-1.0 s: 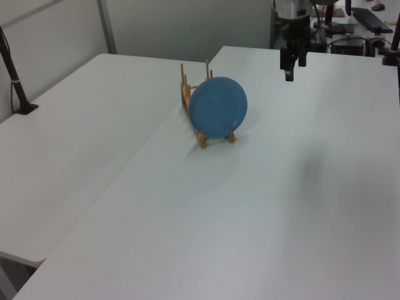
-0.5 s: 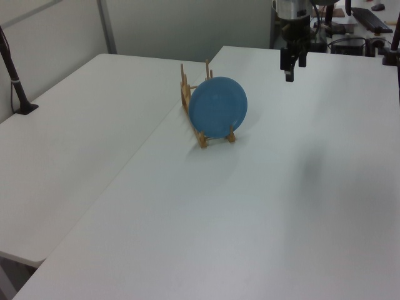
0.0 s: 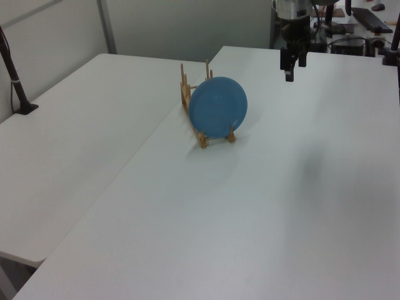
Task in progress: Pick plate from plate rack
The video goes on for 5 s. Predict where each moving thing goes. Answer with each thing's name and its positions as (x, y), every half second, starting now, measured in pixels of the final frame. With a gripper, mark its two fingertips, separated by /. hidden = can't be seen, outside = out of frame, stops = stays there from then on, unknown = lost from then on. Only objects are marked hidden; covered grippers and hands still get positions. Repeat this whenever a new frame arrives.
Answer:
blue plate: (218, 107) (218, 107) (218, 107) (218, 107) (218, 107) (218, 106) (209, 102) (202, 89) (189, 81) (197, 103) (257, 138)
gripper: (302, 68)/(290, 81) (286, 61)/(274, 75) (263, 49)/(254, 65) (241, 63)/(234, 79) (229, 69)/(222, 83) (224, 72)/(221, 80) (223, 75)/(222, 77) (218, 63)/(218, 64) (212, 62)/(212, 62) (223, 93)/(222, 93) (272, 120)/(271, 120)

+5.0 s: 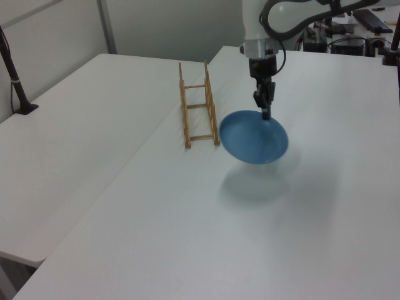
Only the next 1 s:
blue plate: (253, 137) (298, 139) (304, 140)
gripper: (269, 120)/(269, 120) (301, 120)/(301, 121) (304, 120)/(306, 124)

